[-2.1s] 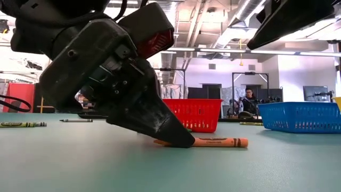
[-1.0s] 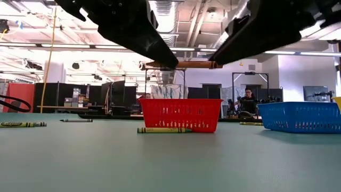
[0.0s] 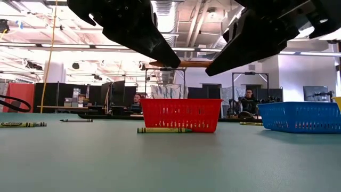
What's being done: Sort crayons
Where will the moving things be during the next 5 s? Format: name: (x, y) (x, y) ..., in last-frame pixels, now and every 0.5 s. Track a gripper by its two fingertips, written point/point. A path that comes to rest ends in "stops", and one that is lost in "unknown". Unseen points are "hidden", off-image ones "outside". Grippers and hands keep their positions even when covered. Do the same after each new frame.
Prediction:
orange crayon: (185, 64) (238, 66) (287, 82) (299, 89) hidden hidden hidden hidden hidden hidden hidden
gray crayon: (31, 124) (31, 124) (31, 124) (31, 124) (31, 124) (31, 124) (31, 124) (31, 124) (31, 124) (139, 65) hidden
green crayon: (12, 125) (12, 125) (12, 125) (12, 125) (12, 125) (12, 125) (12, 125) (12, 125) (13, 126) (32, 131) (61, 135)
robot's left gripper: (179, 63)/(179, 63) (170, 44)/(168, 41) (140, 47)/(139, 49) (133, 48)/(133, 53) (112, 50)/(111, 46) (86, 77)/(89, 74) (48, 118)/(51, 118) (42, 122)/(44, 124) (43, 131)/(43, 132) (152, 53)/(152, 53) outside
robot's right gripper: (208, 72)/(208, 72) (261, 67)/(260, 67) (306, 80)/(306, 80) (321, 87)/(321, 87) (319, 95)/(317, 96) (300, 56)/(297, 60) (278, 41)/(273, 47) (282, 63)/(276, 66) (286, 61)/(279, 65) (267, 26)/(261, 33) (239, 13)/(235, 21)

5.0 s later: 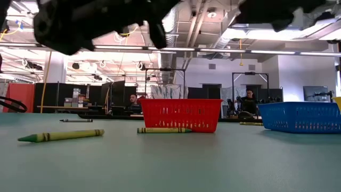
gray crayon: hidden (208, 10) (211, 14) (216, 22) (289, 63) hidden hidden hidden hidden hidden hidden
green crayon: (61, 135) (92, 142) (121, 147) (147, 151) (159, 154) stops
robot's left gripper: outside outside outside (210, 4)/outside (189, 67)/(190, 57) (181, 74)/(183, 67) (181, 74)/(182, 67) (149, 85)/(153, 85) (99, 109)/(105, 111) (87, 112)/(90, 113) (78, 121)/(81, 122)
robot's right gripper: (239, 13)/(235, 21) outside/(205, 17) outside/(198, 13) (205, 19)/(205, 20) (282, 70)/(281, 70) outside outside outside outside outside outside

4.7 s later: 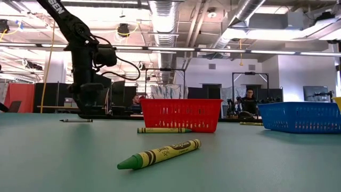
black-tipped gray crayon: (76, 121) (76, 121) (76, 121) (76, 121) (77, 121) (104, 108) (145, 87) (141, 96) (163, 92) hidden hidden
robot's left gripper: (85, 114)/(89, 115) (76, 123)/(80, 124) (77, 124)/(82, 125) (83, 125)/(85, 126) (86, 126)/(88, 127) (129, 102)/(129, 101) (159, 80)/(160, 80) (154, 89)/(154, 89) (172, 86)/(173, 86) (230, 65)/(230, 65) outside
robot's right gripper: outside outside (317, 16)/(305, 21) (256, 34)/(252, 38) (251, 29)/(248, 34) (250, 35)/(246, 39) (253, 34)/(249, 38) (253, 37)/(249, 41) (252, 39)/(249, 43) (264, 40)/(259, 44) (265, 48)/(263, 51)

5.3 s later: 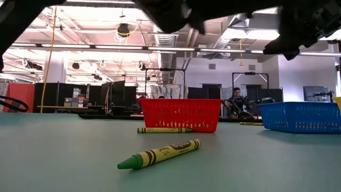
green crayon: (159, 154) (159, 154) (159, 154) (159, 154) (159, 154) (159, 154) (159, 154) (159, 154) (158, 153) (175, 106) (201, 48)
robot's left gripper: outside outside outside outside outside (192, 45)/(193, 44) (201, 59)/(211, 47) (175, 116)/(196, 110) (152, 168)/(159, 185) (174, 147)/(174, 148) (196, 64)/(196, 64)
robot's right gripper: (266, 48)/(264, 51) (266, 49)/(264, 52) (266, 50)/(264, 52) (265, 51)/(264, 54) (267, 53)/(265, 56) (268, 57)/(267, 59) (277, 55)/(274, 58) (280, 53)/(276, 57) (282, 53)/(278, 57) (282, 53)/(278, 56) (270, 39)/(267, 43)

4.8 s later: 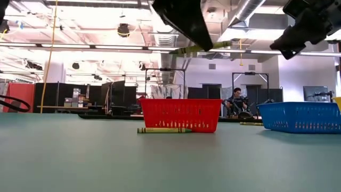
green crayon: (254, 124) (254, 124) (254, 124) (254, 124) (254, 124) (254, 124) (254, 124) (254, 124) (237, 105) (202, 81) hidden
robot's left gripper: (209, 50)/(209, 50) (188, 93)/(188, 93) (187, 103)/(187, 104) (179, 72)/(178, 70) (169, 60)/(170, 59) (153, 61)/(154, 60) (143, 72)/(146, 72) (142, 75)/(145, 76) (141, 74)/(144, 73) (131, 51)/(132, 48) (127, 71)/(128, 68)
robot's right gripper: (275, 43)/(271, 47) (268, 42)/(264, 46) (268, 44)/(265, 48) (239, 72)/(239, 74) (235, 104)/(237, 104) (249, 115)/(250, 116) (251, 120)/(252, 120) (253, 126)/(254, 126) (234, 106)/(234, 106) (197, 76)/(197, 76) (176, 88)/(176, 88)

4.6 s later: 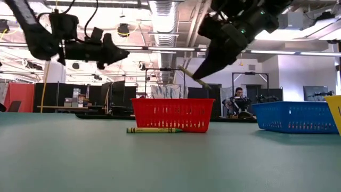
red-orange crayon: hidden hidden hidden hidden hidden hidden hidden (188, 92) (213, 76) (264, 81) (297, 97)
robot's left gripper: (128, 55)/(129, 52) (127, 73)/(128, 71) (129, 72)/(130, 70) (129, 72)/(130, 70) (129, 73)/(130, 71) stops
robot's right gripper: (193, 76)/(193, 76) (177, 92)/(177, 92) (173, 90)/(173, 90) (183, 94)/(183, 94) (181, 91)/(182, 91) (188, 112)/(189, 112) (189, 125)/(190, 124) (191, 115)/(191, 115) (212, 66)/(212, 66) (273, 85)/(273, 85) (306, 96)/(306, 97)

